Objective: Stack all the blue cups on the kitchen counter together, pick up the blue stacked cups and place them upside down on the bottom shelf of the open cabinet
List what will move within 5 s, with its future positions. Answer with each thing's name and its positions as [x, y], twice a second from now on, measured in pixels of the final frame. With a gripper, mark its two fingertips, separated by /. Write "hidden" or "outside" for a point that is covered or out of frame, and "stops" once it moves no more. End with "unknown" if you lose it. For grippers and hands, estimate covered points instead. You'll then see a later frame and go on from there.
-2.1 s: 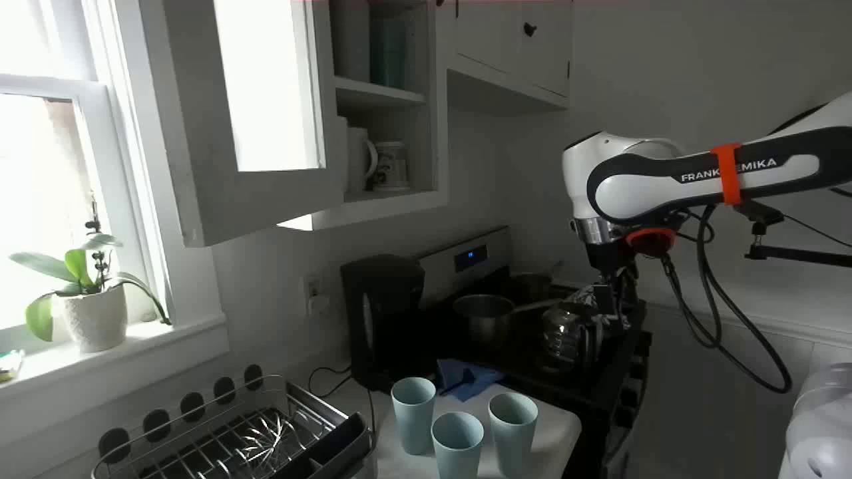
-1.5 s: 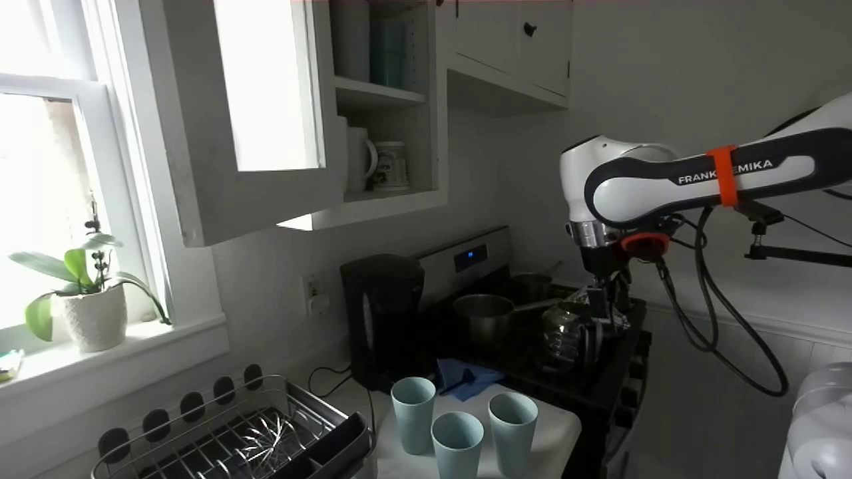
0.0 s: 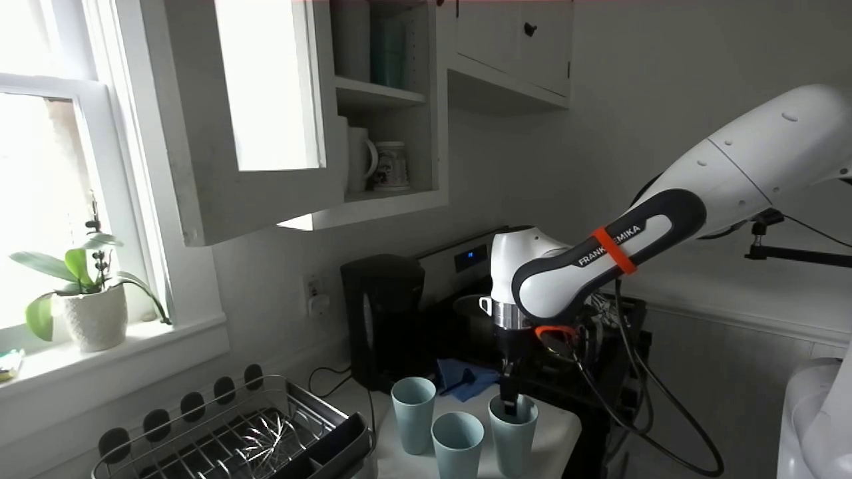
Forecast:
light blue cup: [513, 432] [508, 429] [506, 410] [505, 362] [483, 359] [471, 379] [466, 398] [462, 422] [457, 448] stops
gripper: [518, 394]/[511, 412] [513, 404]/[511, 408] [512, 389]/[511, 390] [510, 339]/[510, 340] [486, 336]/[486, 337] [473, 359]/[473, 360] [467, 373]/[467, 374] [462, 393]/[462, 395] [463, 394]/[463, 409] [467, 403]/[467, 429] [469, 415]/[468, 427]

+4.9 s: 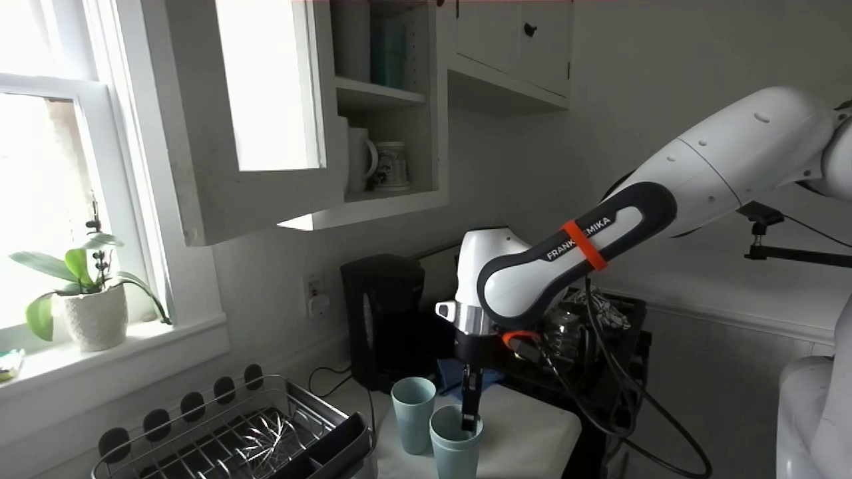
light blue cup: [457, 448] [467, 441] [482, 411] [476, 360] [453, 338] [430, 355] [430, 378] [437, 392] [433, 400] [432, 397] [439, 395]
light blue cup: [458, 454] [467, 449] [481, 419] [473, 368] [450, 346] [427, 362] [427, 385] [434, 398] [432, 405] [432, 404] [438, 402]
light blue cup: [414, 414] [414, 414] [414, 414] [414, 414] [414, 414] [414, 415] [422, 415] [433, 413] [432, 412] [432, 410] [438, 409]
gripper: [468, 413]/[467, 428] [470, 416]/[469, 418] [485, 387]/[485, 389] [491, 328]/[490, 329] [459, 313]/[459, 315] [437, 333]/[436, 334] [437, 357]/[436, 359] [445, 366]/[445, 367] [447, 364]/[442, 375] [459, 363]/[446, 383] [462, 384]/[450, 395]

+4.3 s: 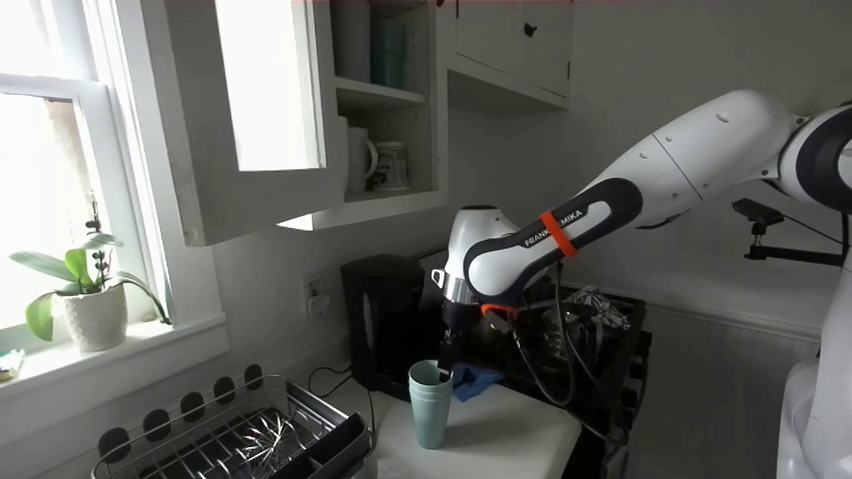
light blue cup: [430, 398] [437, 396] [443, 394] [451, 391] [465, 386] [477, 383] [478, 392] [479, 400] stops
light blue cup: [430, 404] [436, 403] [442, 401] [450, 397] [465, 391] [477, 387] [478, 392] [480, 398] stops
light blue cup: [430, 411] [436, 409] [441, 407] [448, 404] [465, 396] [478, 390] [479, 393] stops
gripper: [455, 362]/[445, 381] [462, 378]/[448, 393] [462, 387]/[456, 392] [463, 377]/[461, 378] [484, 361]/[483, 363] [479, 368]/[478, 374] [479, 368]/[474, 394] [487, 371]/[471, 403] [512, 354]/[488, 374] [508, 360]/[481, 376] [484, 370]/[452, 373]

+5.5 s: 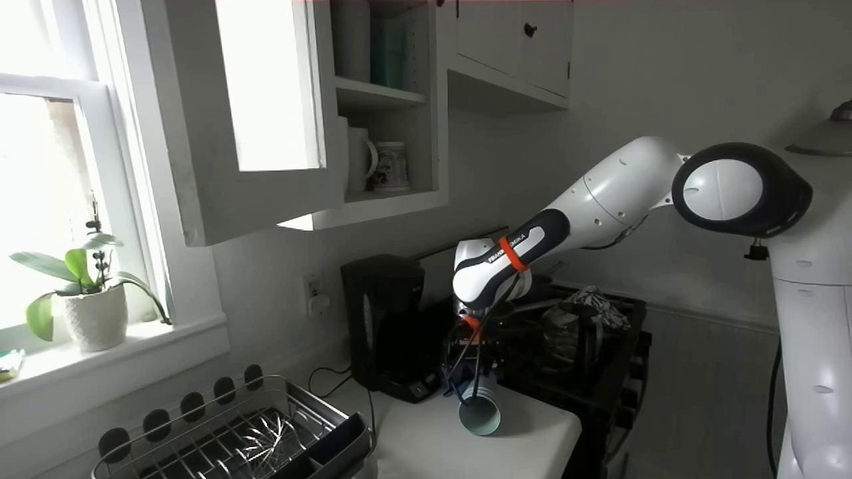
light blue cup: [479, 406] [480, 406] [487, 410] [487, 410] [483, 405] [472, 376] [466, 362] [460, 352] [455, 332] [450, 310] [449, 283]
light blue cup: [481, 402] [481, 402] [487, 406] [487, 406] [482, 401] [470, 372] [463, 357] [458, 347] [453, 327] [448, 304] [447, 277]
light blue cup: [481, 398] [481, 398] [486, 400] [485, 400] [480, 397] [467, 368] [460, 353] [454, 342] [449, 321] [445, 299] [444, 272]
gripper: [487, 380]/[452, 382] [486, 375]/[452, 377] [499, 382]/[464, 387] [506, 397]/[470, 404] [492, 396]/[462, 401] [471, 359]/[442, 364] [468, 336]/[445, 344] [456, 339]/[437, 350] [442, 312]/[425, 324] [443, 288]/[426, 299] [441, 276]/[424, 287]

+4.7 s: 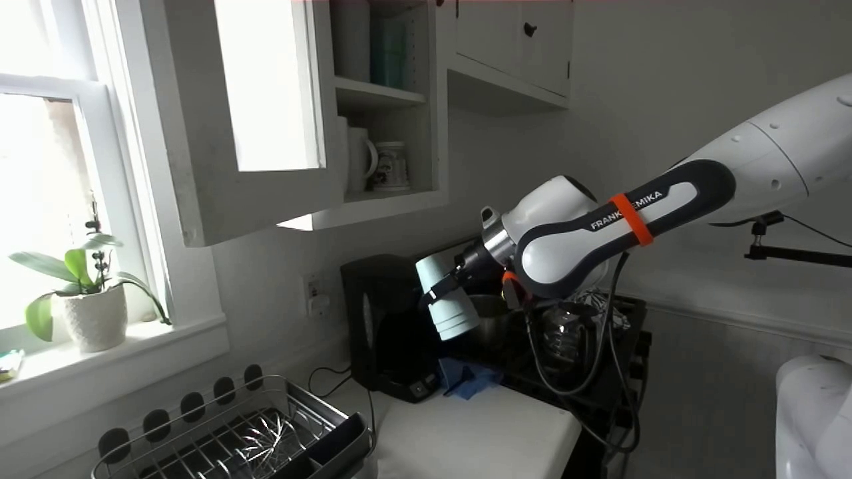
light blue cup: [449, 302] [449, 274] [449, 243] [441, 206] [437, 177] [429, 157] [413, 154] [399, 153] [391, 159] stops
light blue cup: [446, 297] [447, 268] [447, 237] [440, 199] [437, 170] [429, 151] [413, 148] [399, 146] [391, 152] stops
light blue cup: [443, 291] [445, 262] [445, 231] [438, 194] [435, 165] [428, 145] [413, 142] [399, 141] [391, 147] stops
gripper: [443, 289]/[426, 300] [441, 266]/[424, 277] [445, 226]/[427, 237] [436, 190]/[418, 201] [438, 163]/[418, 172] [431, 137]/[409, 142] [421, 127]/[398, 129] [401, 142]/[377, 144] [395, 148]/[372, 150] stops

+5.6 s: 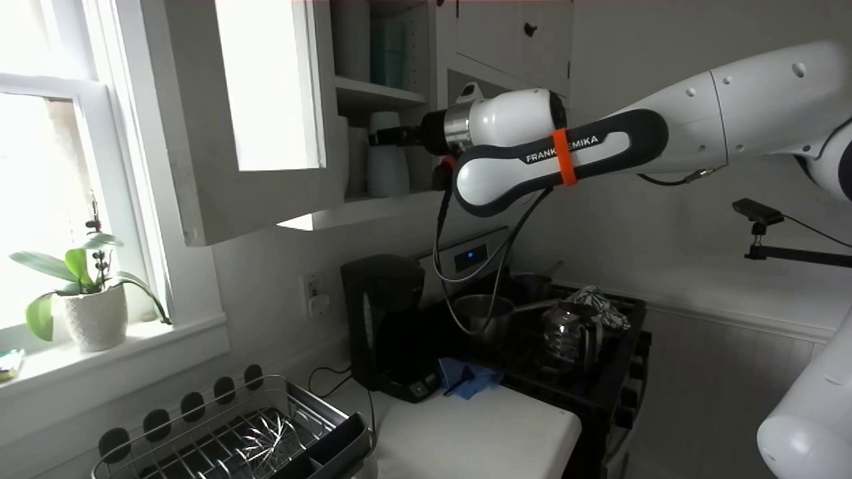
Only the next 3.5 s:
gripper: [399, 141]/[371, 141] [406, 142]/[378, 142] [406, 142]/[378, 143] [415, 142]/[386, 143] [434, 138]/[405, 139] [458, 141]/[431, 141] [471, 147]/[446, 145] [474, 148]/[450, 146]

